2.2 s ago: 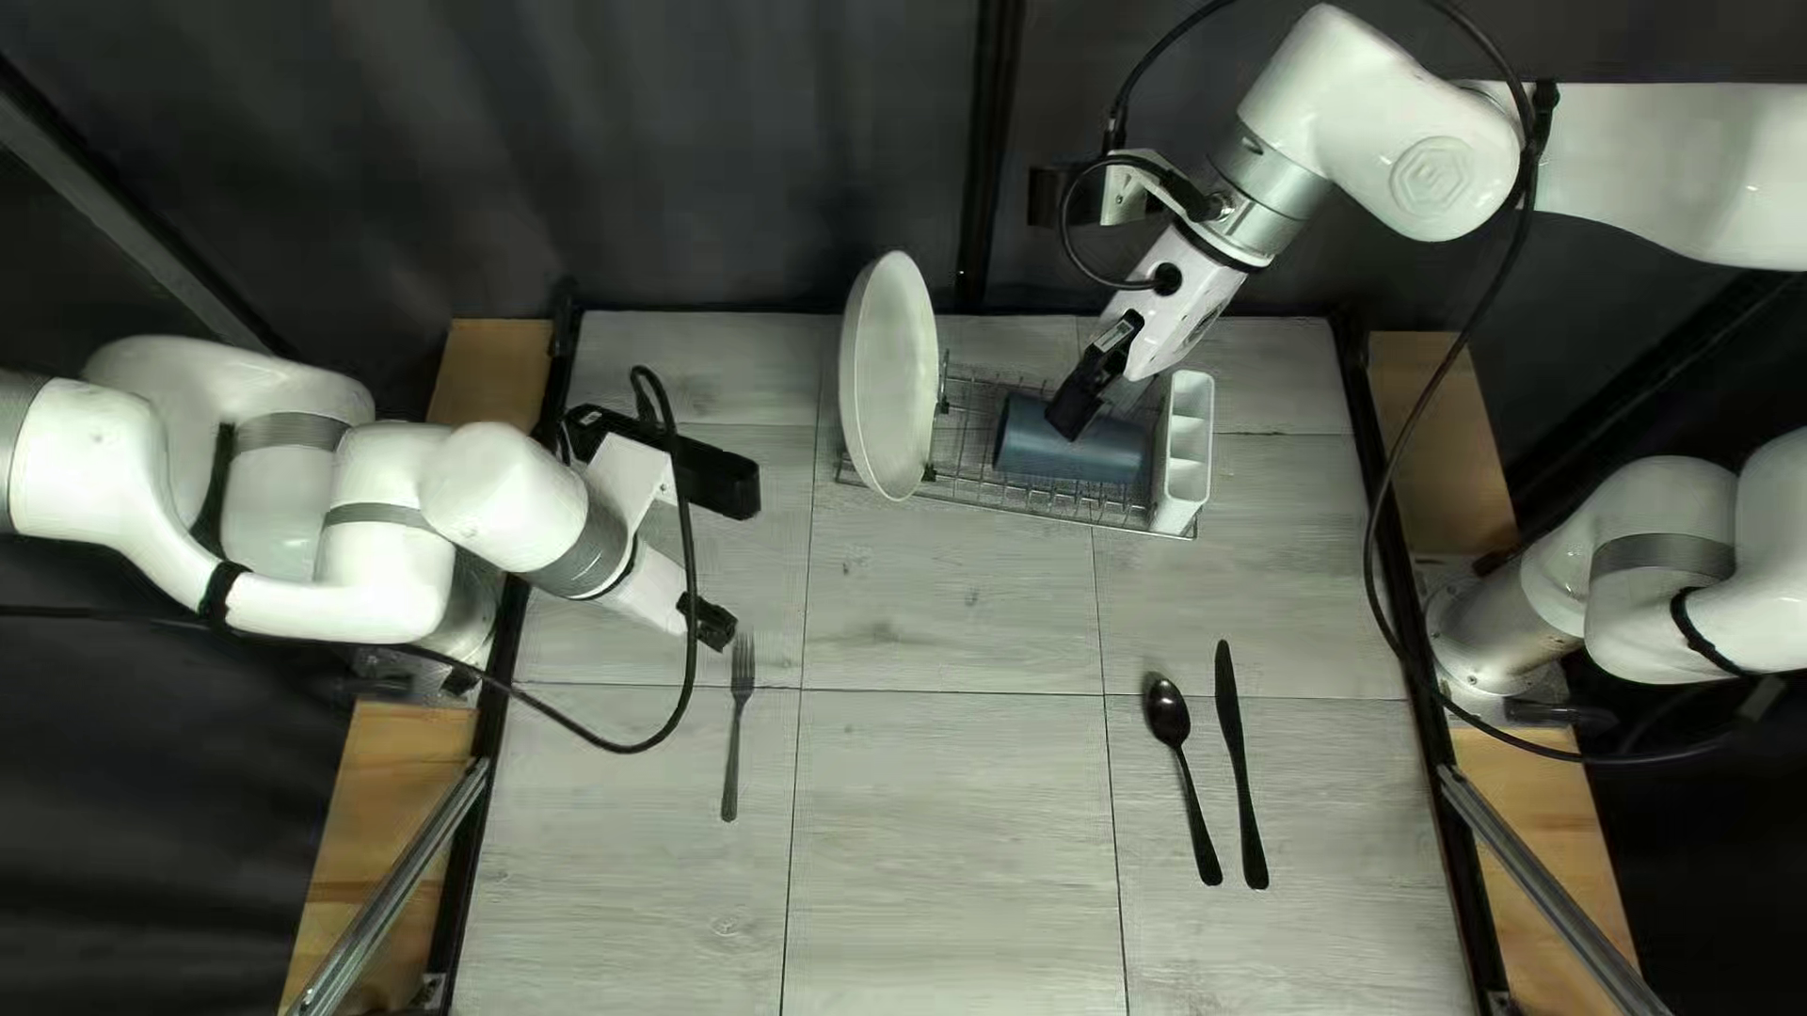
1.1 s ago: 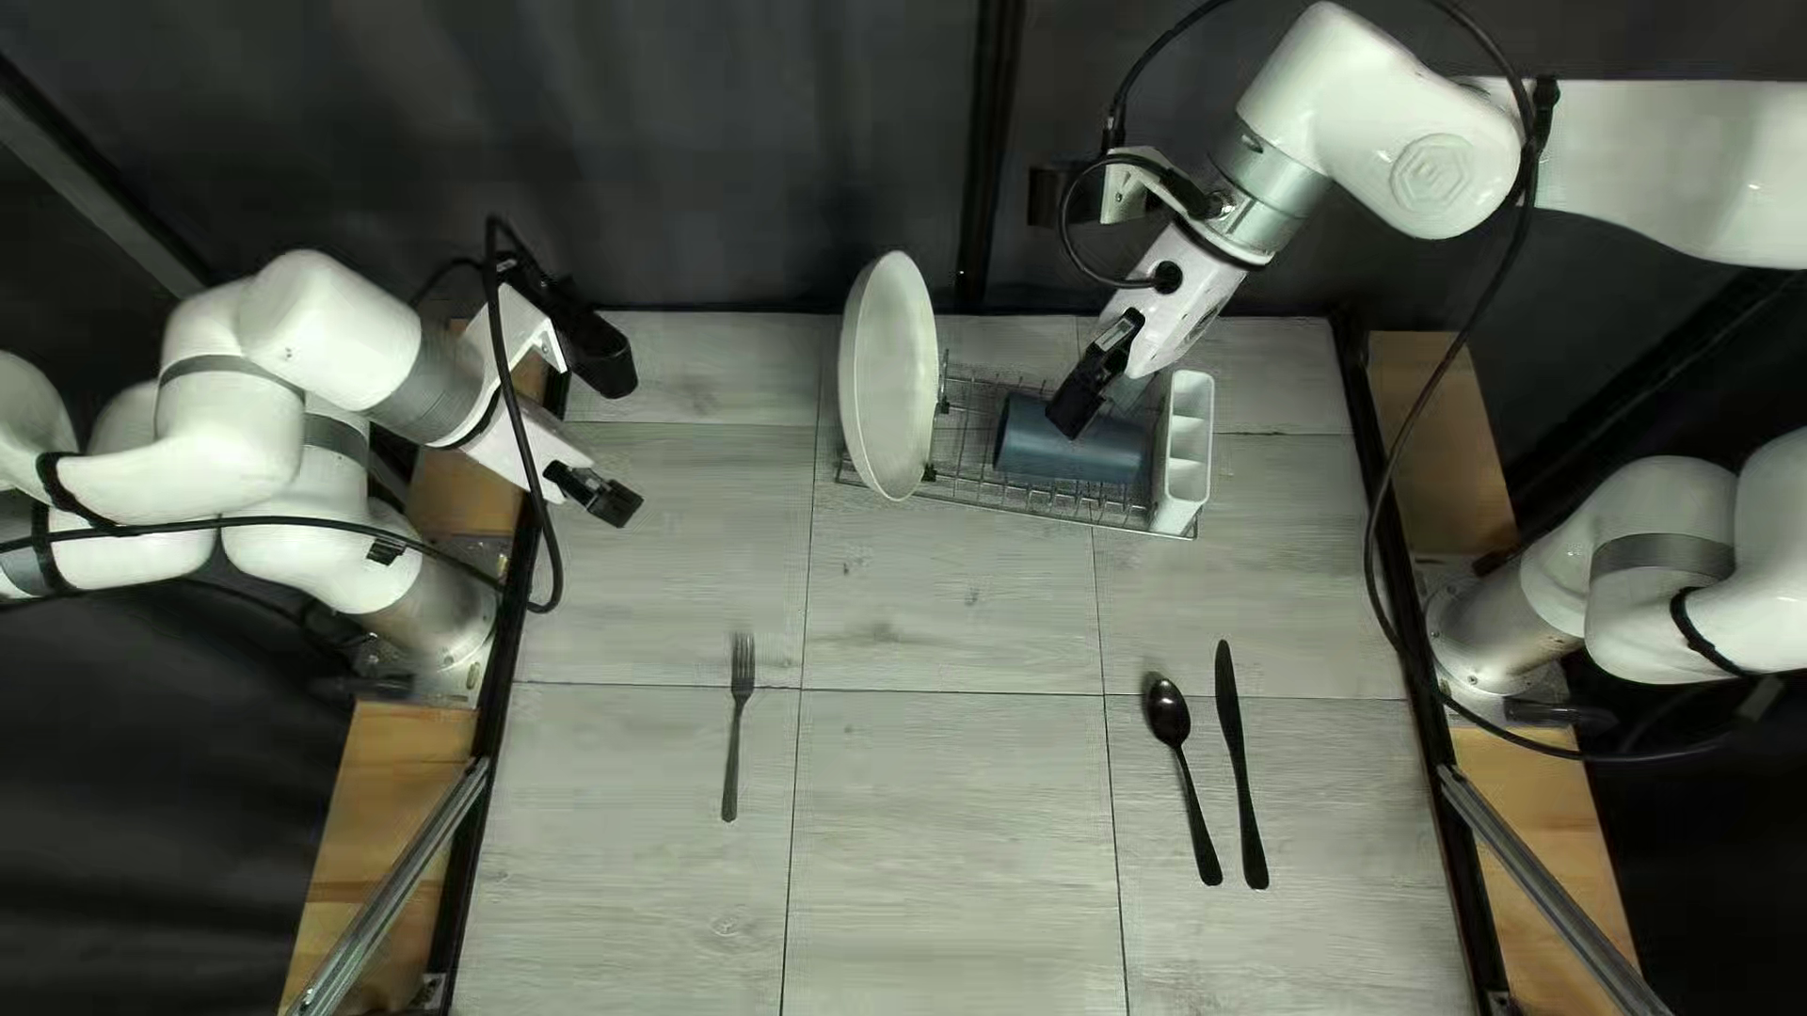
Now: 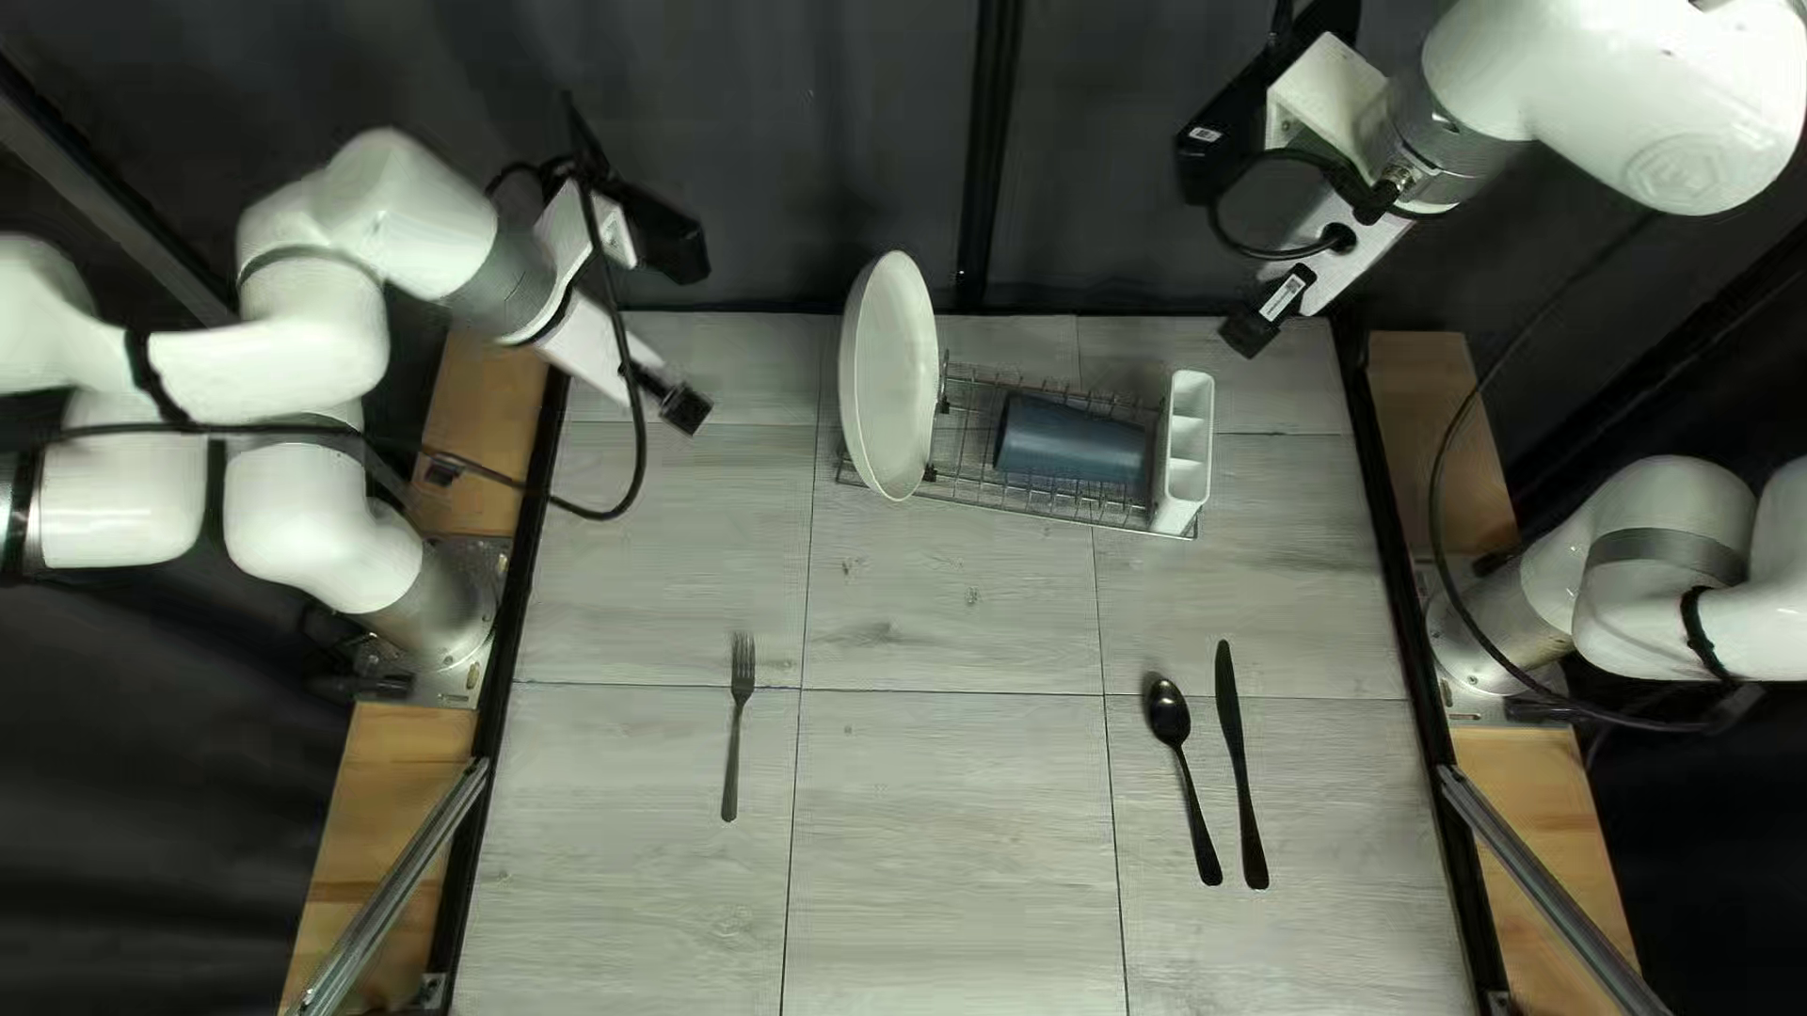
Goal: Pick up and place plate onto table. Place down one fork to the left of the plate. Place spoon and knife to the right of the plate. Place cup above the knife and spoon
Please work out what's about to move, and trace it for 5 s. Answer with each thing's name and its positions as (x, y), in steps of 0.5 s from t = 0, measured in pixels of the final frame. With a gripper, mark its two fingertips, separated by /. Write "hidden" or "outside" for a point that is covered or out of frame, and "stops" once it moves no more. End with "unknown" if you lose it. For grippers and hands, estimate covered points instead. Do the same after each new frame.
white plate: (889, 375) (889, 375) (889, 375) (889, 375) (888, 379) (876, 408) (854, 460) (831, 512) (853, 642) (914, 706) (952, 732)
blue cup: (1070, 443) (1070, 443) (1070, 443) (1070, 443) (1070, 445) (1075, 457) (1100, 473) (1125, 488) stops
wire dish rack with white cutlery holder: (1028, 449) (1028, 449) (1028, 449) (1028, 449) (1028, 451) (1035, 465) (1056, 473) (1078, 482) stops
robot's left gripper: (631, 373)/(693, 417) (700, 360)/(773, 404) (792, 330)/(877, 371) (810, 320)/(896, 360) (836, 335)/(837, 336) (826, 325)/(827, 325) (768, 287)/(768, 287) (703, 444)/(703, 444) (743, 552)/(743, 552) (822, 602)/(822, 602) (872, 630)/(872, 630)

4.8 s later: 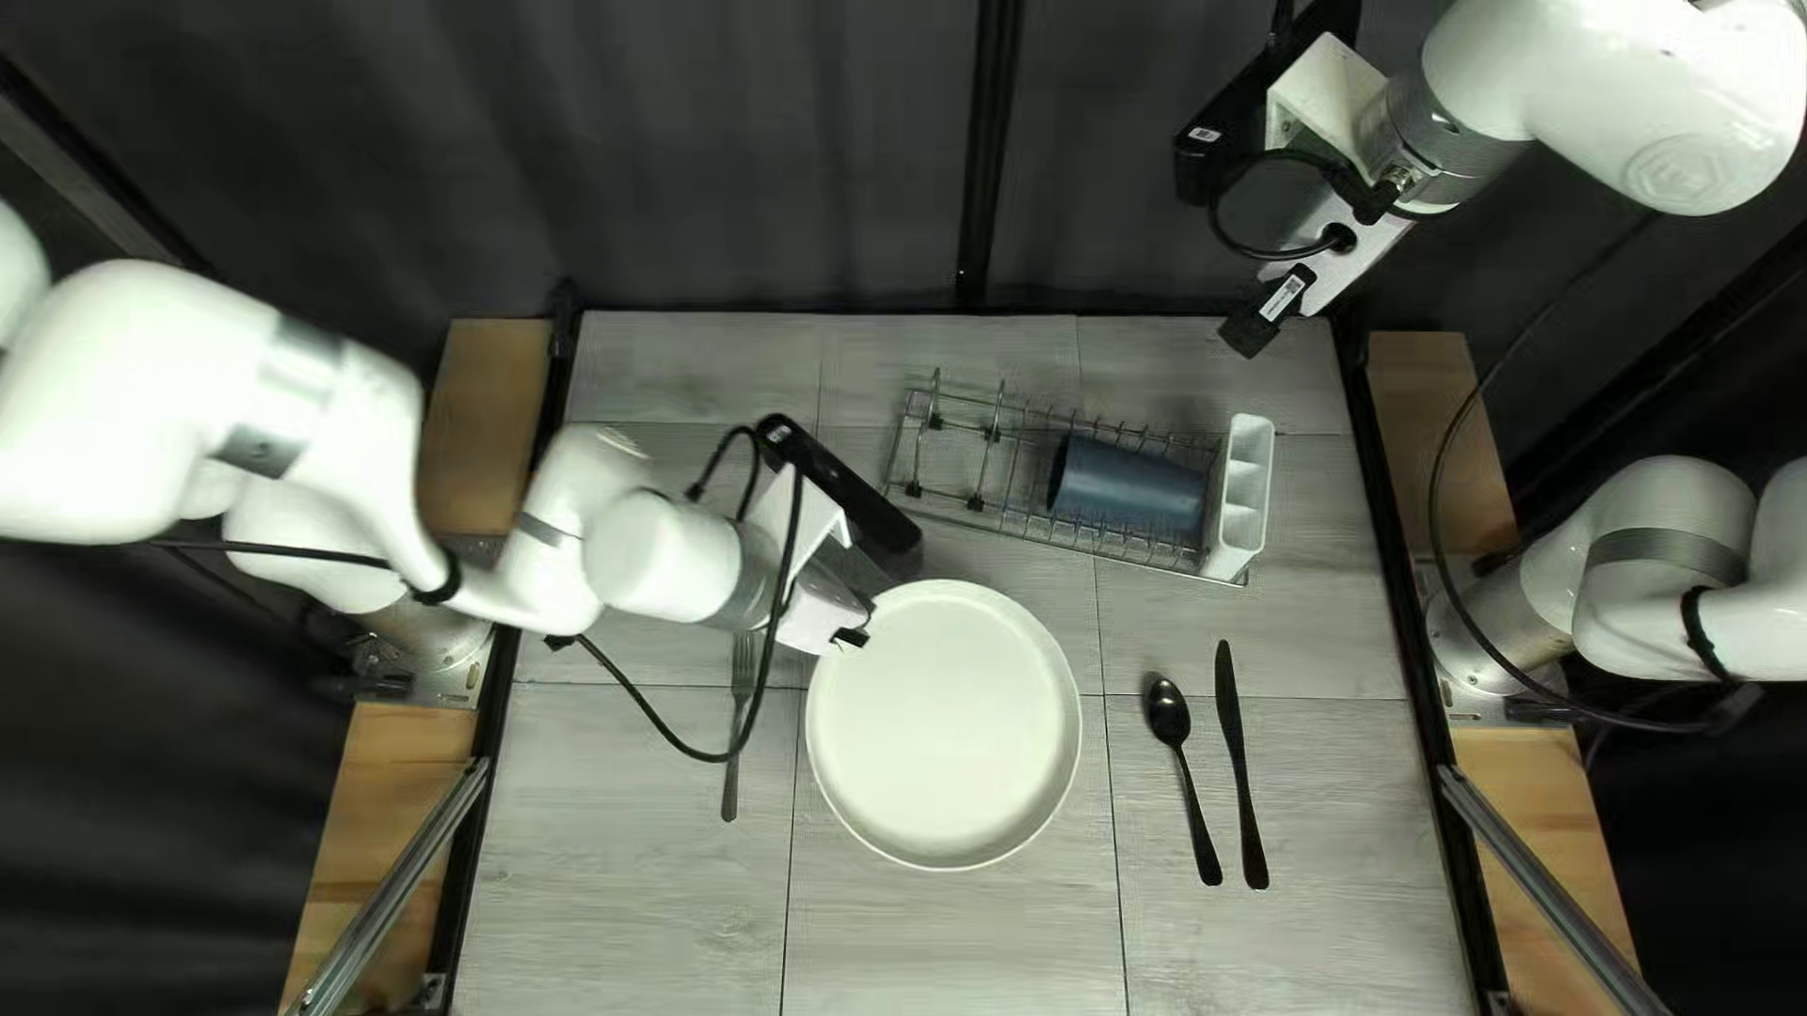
robot's left gripper: (853, 617)/(853, 617) (882, 637)/(882, 637) (836, 589)/(896, 649) (796, 472)/(846, 549) (668, 377)/(711, 460) (612, 329)/(629, 419) stops
robot's right gripper: (1240, 334)/(1304, 259) (1240, 334)/(1304, 259) (1240, 334)/(1304, 259) (1240, 334)/(1304, 259) (1240, 334)/(1304, 259) (1240, 334)/(1304, 259) (1232, 346)/(1295, 269) (1170, 464)/(1209, 376) (1138, 498)/(1157, 410) (1125, 514)/(1131, 431) (1139, 513)/(1142, 434)

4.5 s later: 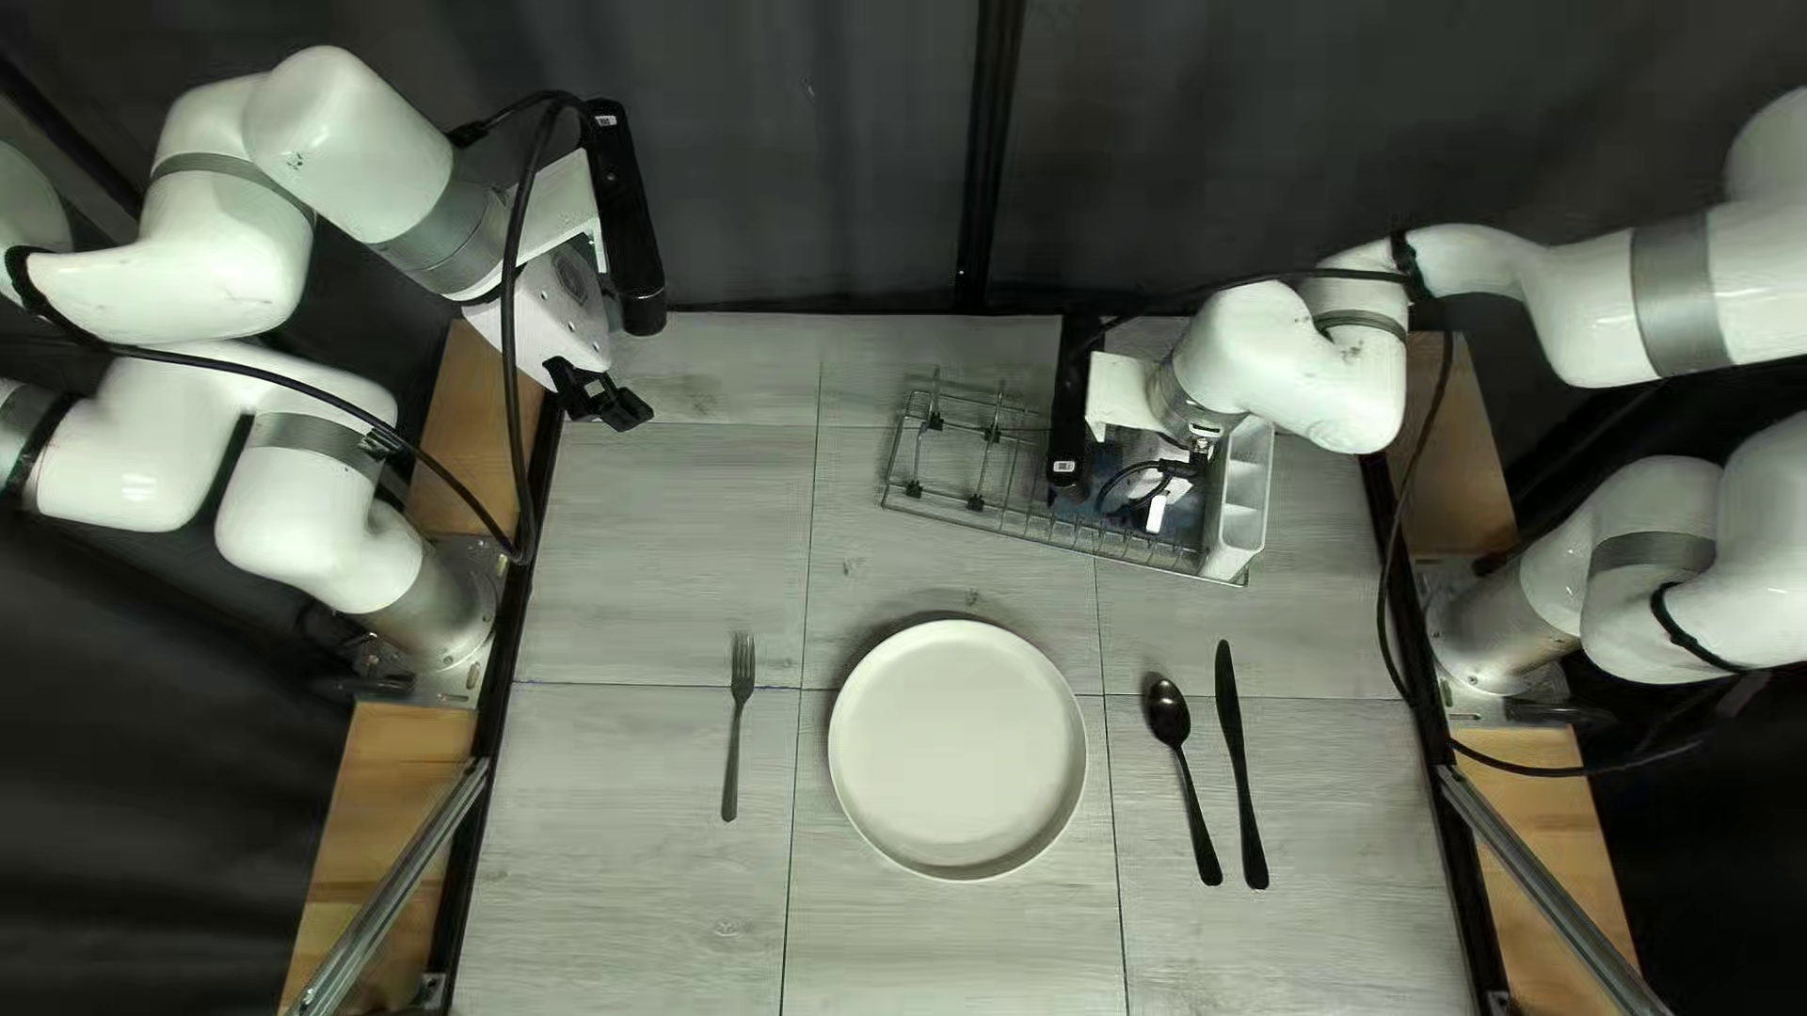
blue cup: (1126, 488) (1126, 488) (1126, 488) (1134, 474) (1118, 525) (1020, 739) (994, 748) (991, 733) stops
robot's right gripper: (1126, 515)/(1131, 432) (1139, 513)/(1143, 434) (1137, 512)/(1142, 436) (1135, 467)/(1135, 467) (1121, 520)/(1121, 520) (1035, 729)/(1035, 729) (995, 769)/(997, 754) (1006, 759)/(1019, 658) (1177, 580)/(1175, 472) (1316, 451)/(1295, 352) (1328, 440)/(1307, 341)

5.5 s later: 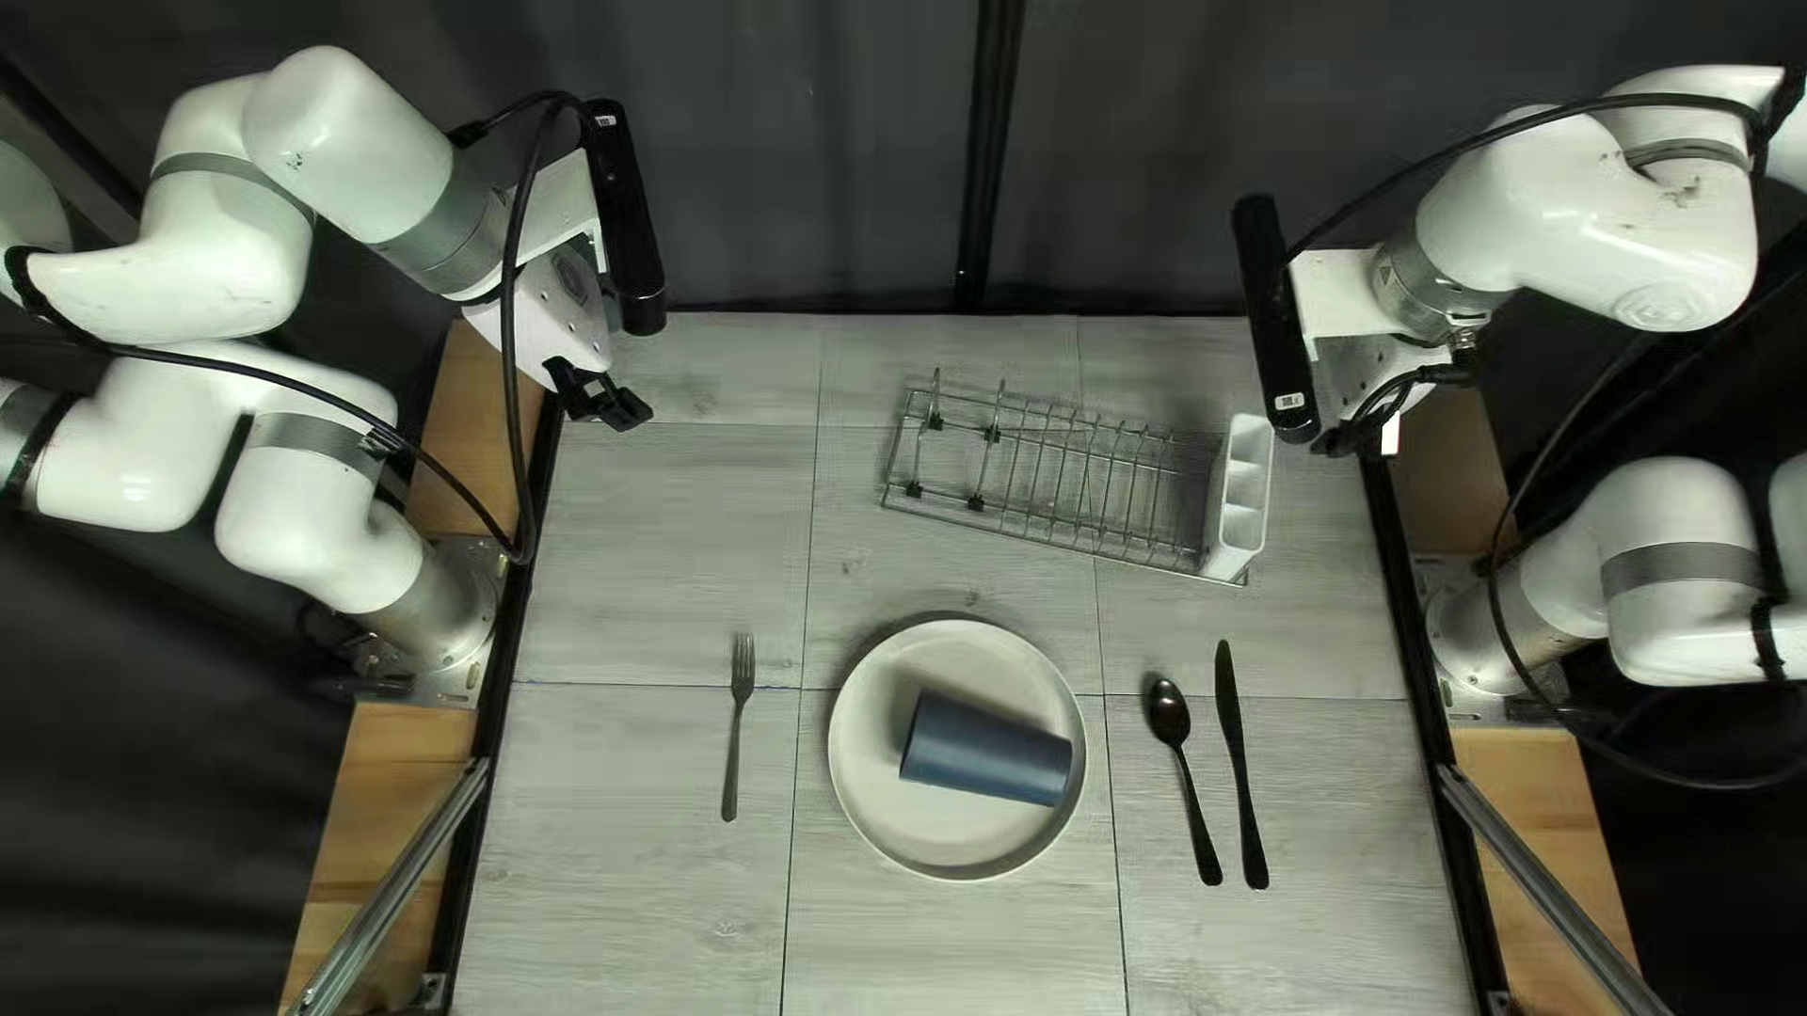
robot's left gripper: (612, 329)/(629, 419) (612, 329)/(629, 419) (619, 351)/(645, 447) (656, 447)/(680, 561) (763, 537)/(776, 651) (862, 596)/(856, 702) (876, 626)/(862, 725) (881, 634)/(864, 729) (903, 649)/(883, 740) (934, 665)/(912, 754) (938, 714)/(938, 714)

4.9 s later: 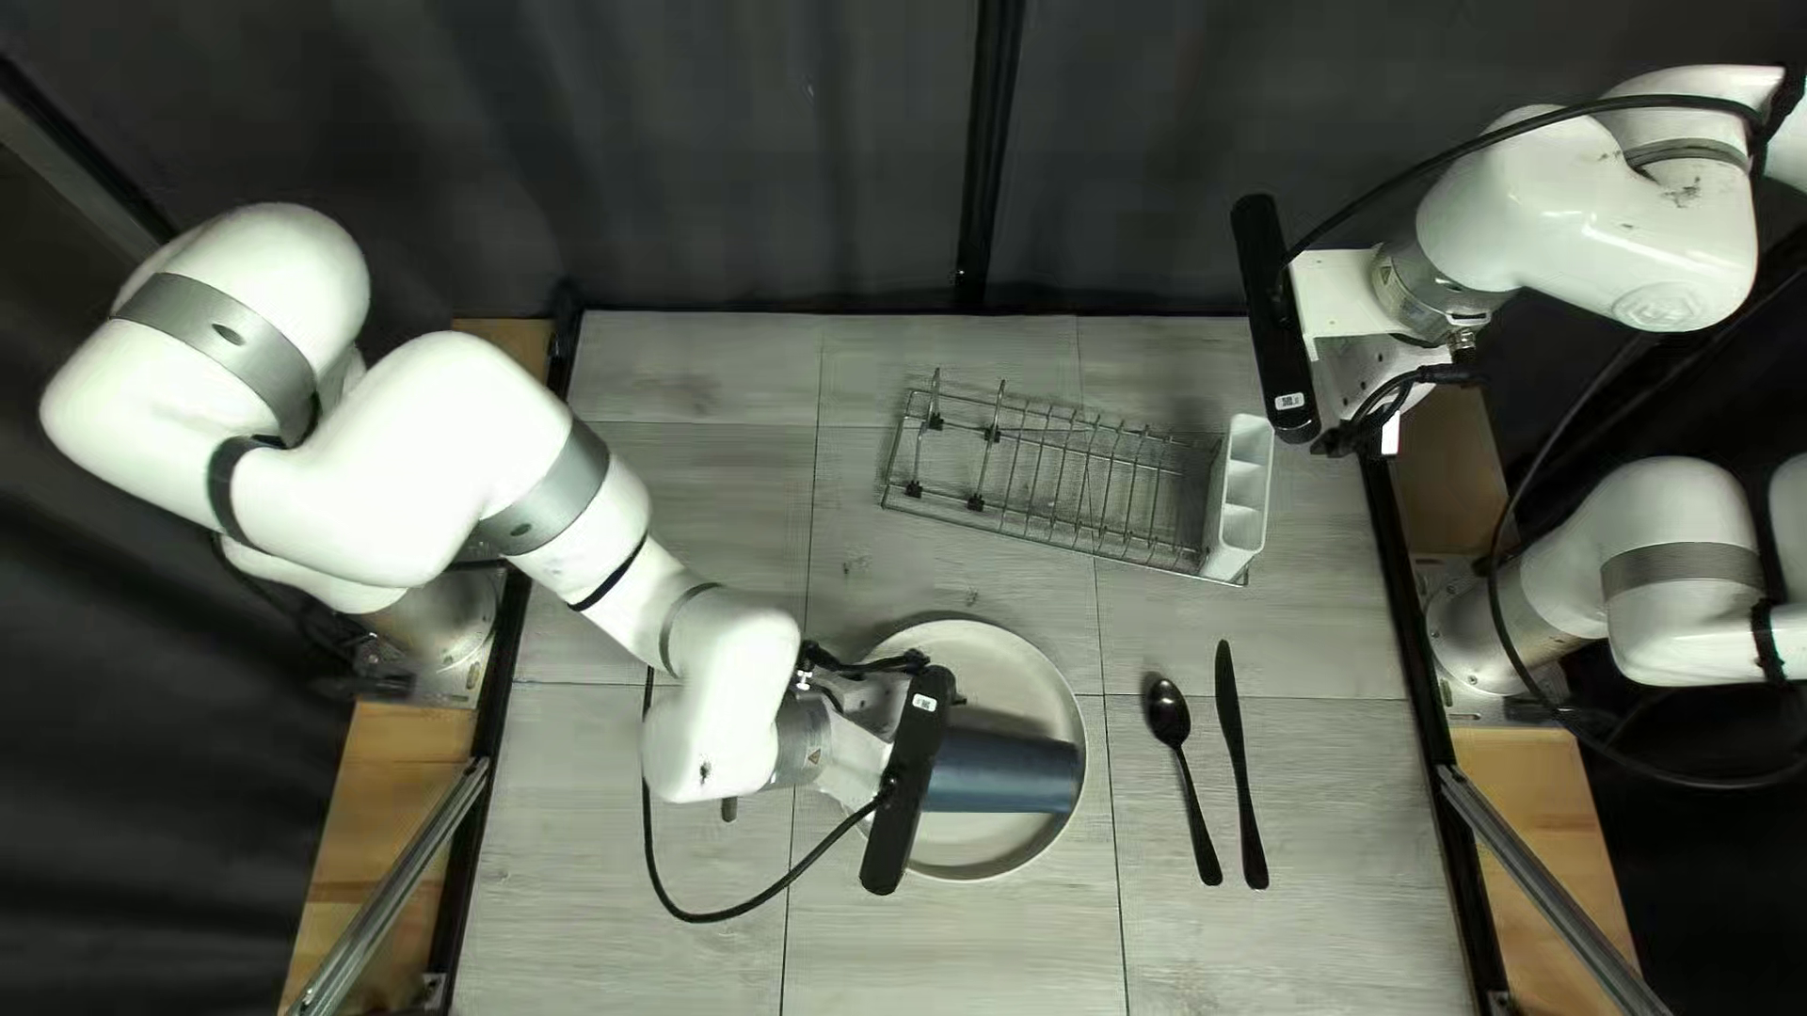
blue cup: (997, 770) (961, 713) (926, 655) (891, 598) (856, 564) (822, 530) (794, 505) (795, 521) (811, 538) (832, 543) (839, 542)
robot's left gripper: (939, 714)/(939, 714) (917, 696)/(917, 696) (867, 596)/(867, 596) (836, 553)/(836, 553) (798, 500)/(798, 500) (774, 446)/(774, 446) (778, 436)/(778, 436) (787, 458)/(787, 458) (820, 488)/(820, 488) (838, 442)/(809, 521) (752, 361)/(728, 453)

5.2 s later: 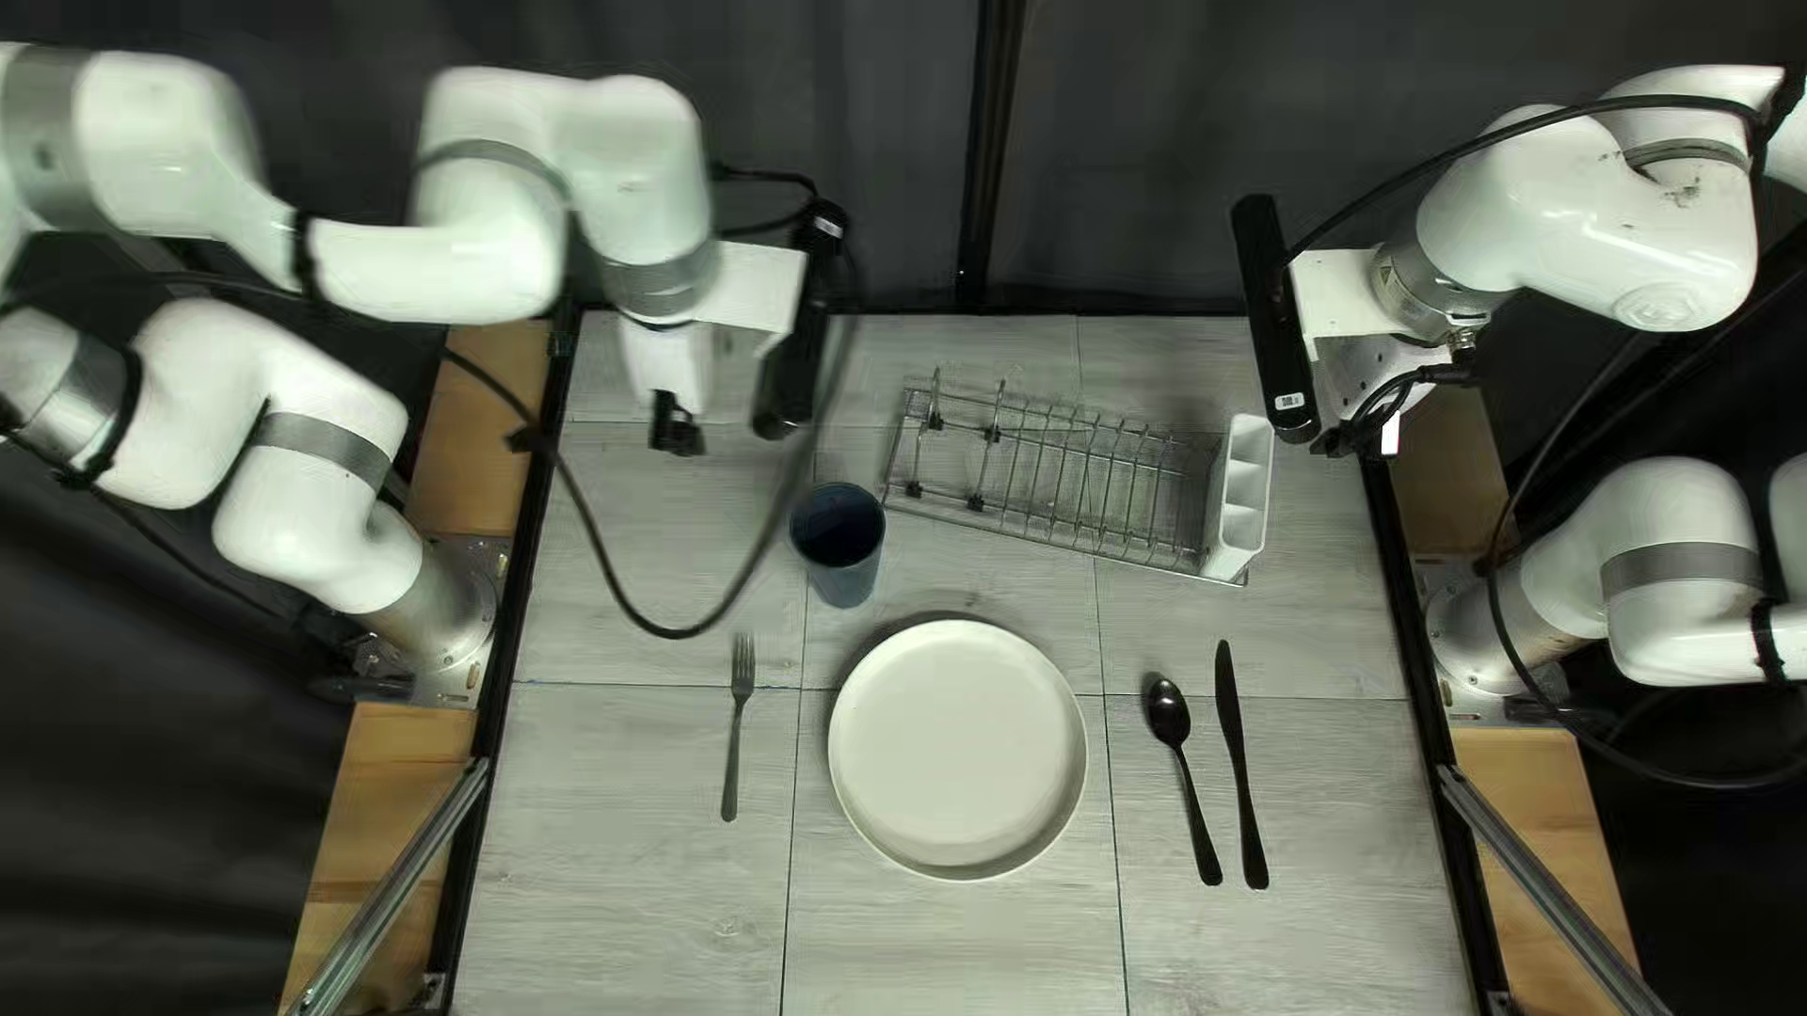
blue cup: (839, 542) (839, 542) (839, 542) (839, 542) (839, 542) (839, 542) (839, 542) (913, 515) (985, 535) (1056, 562) (1121, 587)
robot's left gripper: (705, 350)/(681, 445) (591, 289)/(564, 381) stops
robot's right gripper: (1328, 440)/(1307, 341) (1328, 440)/(1307, 341) (1281, 463)/(1255, 363) (1096, 543)/(1052, 450) (962, 586)/(905, 503) (900, 602)/(846, 536) (861, 571)/(861, 571) (936, 540)/(936, 540) (1124, 591)/(1124, 591) (1147, 619)/(1147, 619) (1168, 653)/(1129, 575)

